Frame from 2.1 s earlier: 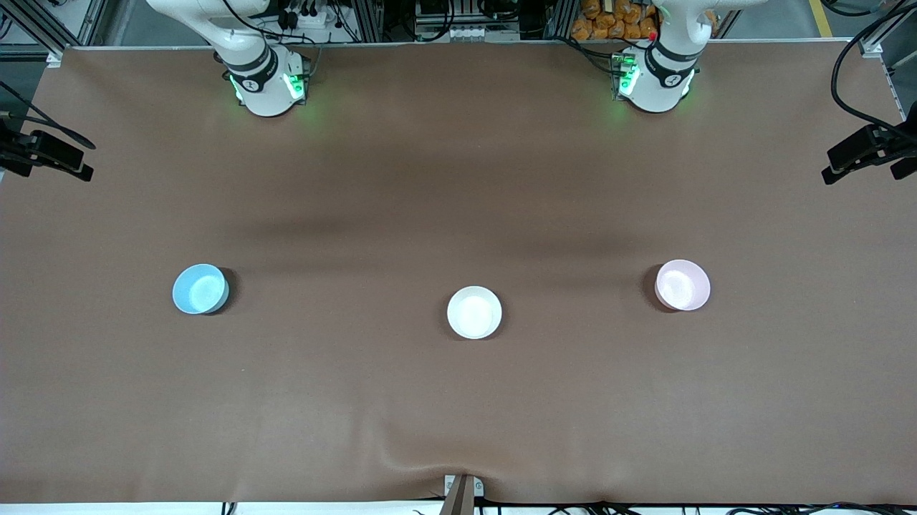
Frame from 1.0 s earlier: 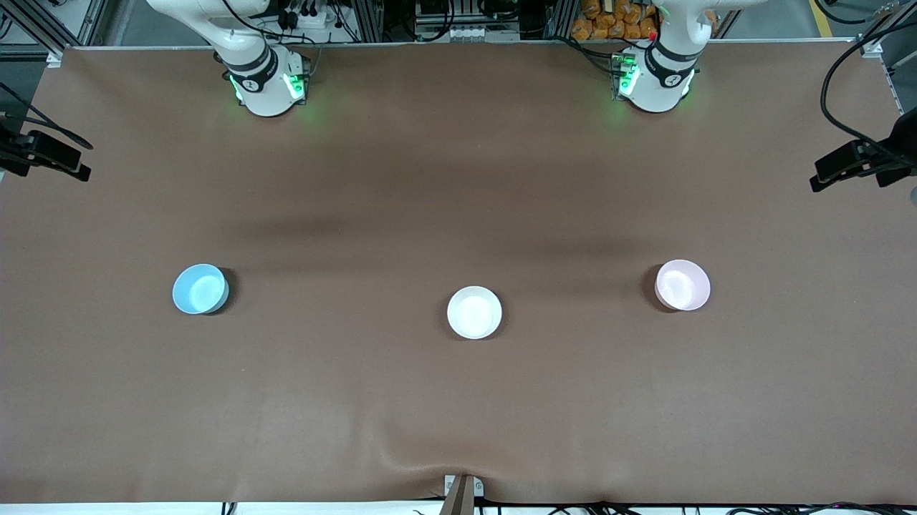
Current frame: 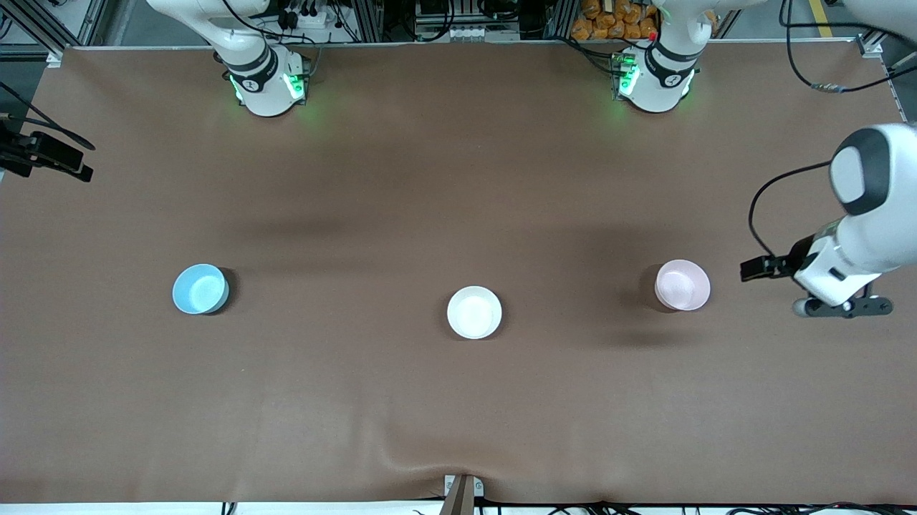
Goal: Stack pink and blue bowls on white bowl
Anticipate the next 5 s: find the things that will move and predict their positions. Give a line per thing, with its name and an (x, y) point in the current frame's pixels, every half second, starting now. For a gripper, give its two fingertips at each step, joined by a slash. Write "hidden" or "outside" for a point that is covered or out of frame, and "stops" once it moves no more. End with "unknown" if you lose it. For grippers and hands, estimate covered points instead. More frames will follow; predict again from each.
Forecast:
pink bowl: (682, 285) (682, 285) (682, 285) (682, 286) (678, 293) (647, 307) (574, 311) (504, 315) (484, 317) (472, 314) (471, 313)
blue bowl: (201, 289) (201, 289) (201, 289) (201, 289) (201, 289) (201, 289) (201, 289) (201, 289) (202, 289) (180, 299) (200, 295)
robot's left gripper: (746, 277)/(793, 276) (717, 297)/(759, 296) (695, 293)/(728, 295) (696, 289)/(716, 291) (706, 295)/(707, 295) (683, 312)/(684, 312) (597, 318)/(598, 318) (529, 311)/(531, 311) (508, 314)/(509, 314) (496, 310)/(497, 310) (497, 311)/(498, 311)
robot's right gripper: (32, 172)/(88, 176) (36, 174)/(92, 178) (55, 189)/(108, 193) (86, 239)/(135, 240) (116, 288)/(158, 287) (134, 294)/(173, 293) (152, 284)/(187, 284) (173, 281)/(197, 283) (183, 286)/(184, 286) (158, 301)/(159, 301) (175, 297)/(176, 297)

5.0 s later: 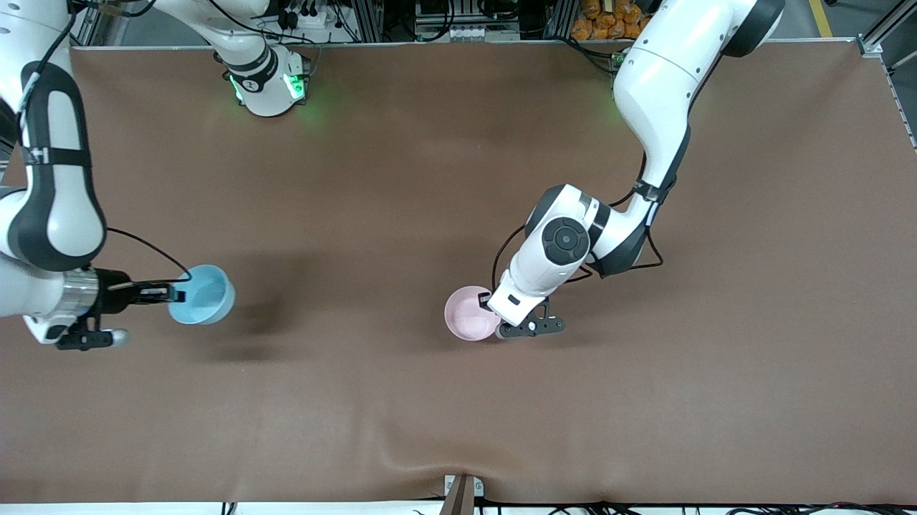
blue bowl: (202, 295) (253, 286) (306, 281) (359, 284) (417, 283) (446, 290) (460, 298) (465, 305) (464, 307) stops
robot's left gripper: (497, 310)/(498, 310) (495, 307)/(496, 307) (486, 311)/(508, 309) (538, 328)/(579, 321) (637, 338)/(682, 330) (719, 311)/(769, 308) (772, 225)/(830, 219) (815, 154)/(880, 150) (828, 153)/(893, 149) (823, 155)/(888, 152) (813, 164)/(876, 161)
robot's right gripper: (181, 297)/(181, 296) (234, 286)/(235, 286) (291, 278)/(292, 278) (342, 283)/(342, 283) (397, 285)/(397, 285) (425, 295)/(426, 294) (437, 300)/(438, 300) (445, 301)/(445, 301) (445, 301)/(445, 301) (447, 299)/(448, 299) (440, 296)/(456, 302)

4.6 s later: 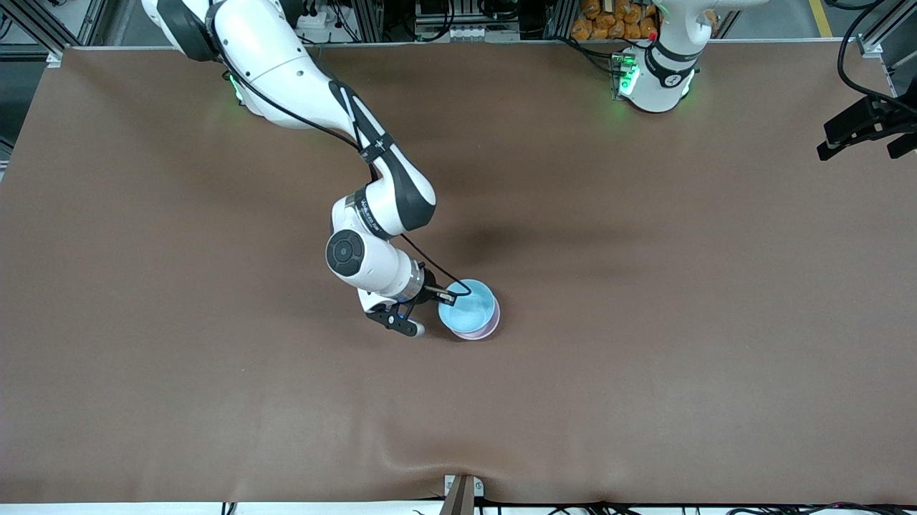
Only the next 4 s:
robot's left gripper: (822, 156)/(886, 153) (811, 167)/(874, 165) stops
robot's right gripper: (447, 299)/(448, 299) (435, 297)/(457, 306) (377, 317)/(412, 327) (265, 297)/(303, 300) (149, 265)/(191, 261) (83, 224)/(133, 218) (46, 202)/(101, 198) (35, 196)/(89, 199) (27, 192)/(83, 196)

